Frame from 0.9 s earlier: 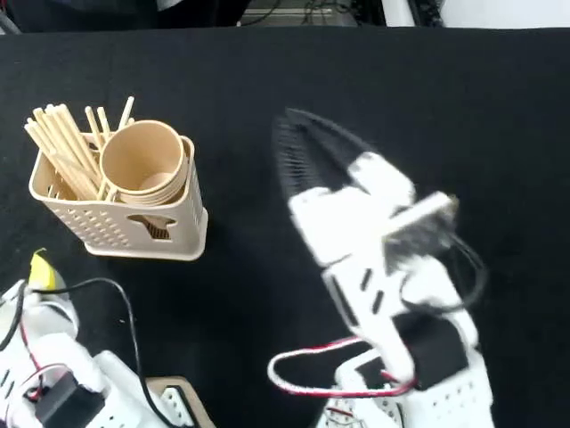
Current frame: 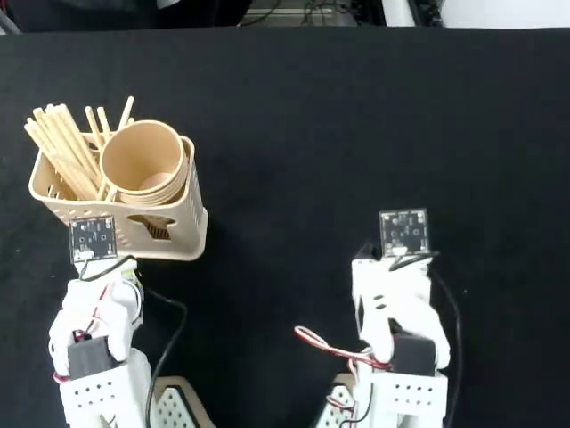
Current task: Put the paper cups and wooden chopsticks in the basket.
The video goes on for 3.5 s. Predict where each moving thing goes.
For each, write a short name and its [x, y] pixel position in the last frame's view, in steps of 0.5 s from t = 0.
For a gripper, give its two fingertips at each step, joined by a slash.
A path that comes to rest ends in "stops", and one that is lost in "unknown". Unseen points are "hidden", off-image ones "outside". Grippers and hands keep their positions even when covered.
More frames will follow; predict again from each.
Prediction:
left gripper: [127, 271]/[120, 271] [129, 292]/[122, 292] stops
right gripper: [377, 241]/[369, 241] [373, 259]/[365, 259] stops

